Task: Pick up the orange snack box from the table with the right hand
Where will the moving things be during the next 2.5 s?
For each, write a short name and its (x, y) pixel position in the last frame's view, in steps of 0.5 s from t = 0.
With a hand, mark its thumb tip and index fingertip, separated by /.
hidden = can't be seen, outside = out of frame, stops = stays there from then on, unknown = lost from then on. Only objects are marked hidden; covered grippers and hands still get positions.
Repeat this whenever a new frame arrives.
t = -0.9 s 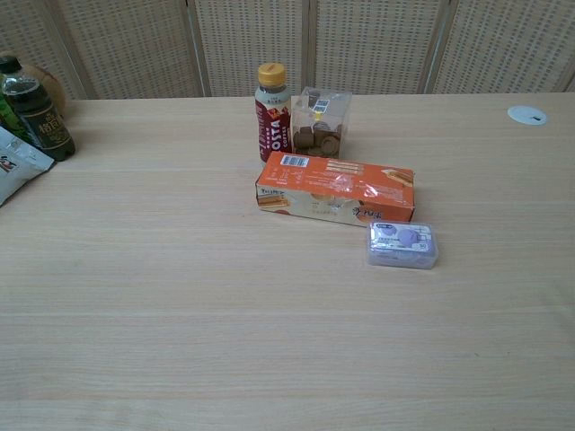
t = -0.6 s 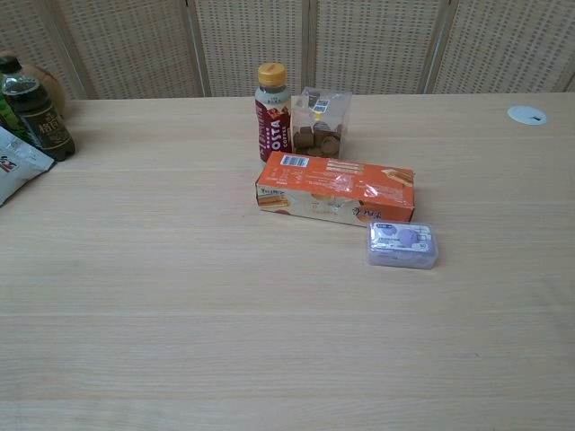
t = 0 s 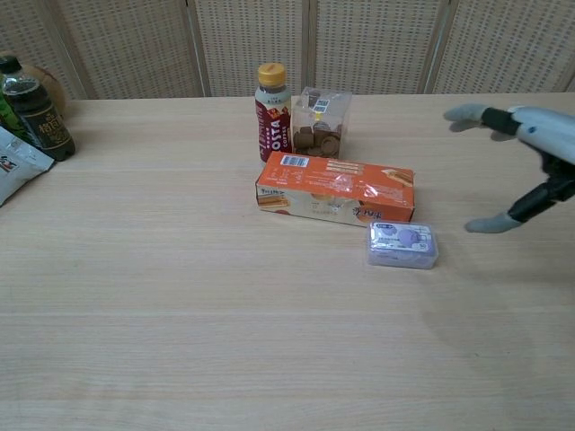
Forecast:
orange snack box: (335, 189) (335, 189) (335, 189) (336, 189) (334, 189) (328, 149)
right robot hand: (466, 226)/(445, 116) (386, 224)/(369, 137) (366, 204)/(359, 123) (378, 215)/(376, 140) (377, 212)/(376, 157) (379, 174)/(378, 120)

